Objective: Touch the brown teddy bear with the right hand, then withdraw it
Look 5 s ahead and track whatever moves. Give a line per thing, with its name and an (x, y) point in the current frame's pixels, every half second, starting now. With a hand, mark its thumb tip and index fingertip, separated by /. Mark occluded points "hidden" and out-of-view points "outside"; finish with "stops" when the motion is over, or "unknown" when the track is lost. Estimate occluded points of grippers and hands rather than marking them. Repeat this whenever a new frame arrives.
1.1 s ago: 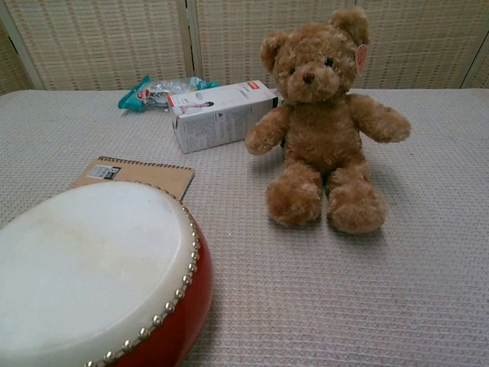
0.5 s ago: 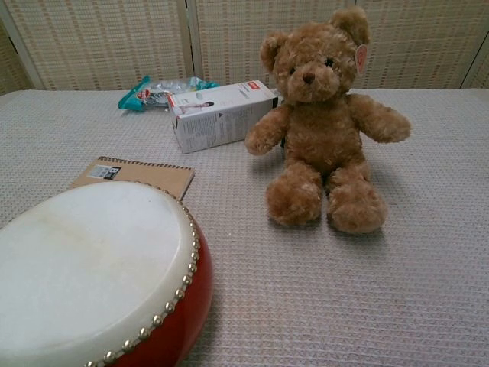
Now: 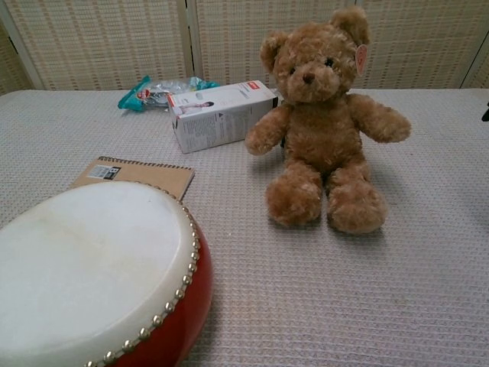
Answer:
brown teddy bear: (326, 128) (326, 128) (326, 128) (326, 127) (329, 127) (329, 126) (331, 126) (338, 129) (334, 128) (329, 128) (329, 128)
robot hand: (487, 173)/(483, 119) (426, 158)/(402, 110) (394, 144)/(376, 102) (388, 141)/(373, 104) (397, 132)/(392, 108) (400, 126)/(397, 102) (405, 124)/(401, 100) (405, 149)/(400, 124) (403, 145)/(399, 120) (415, 137)/(401, 96) outside

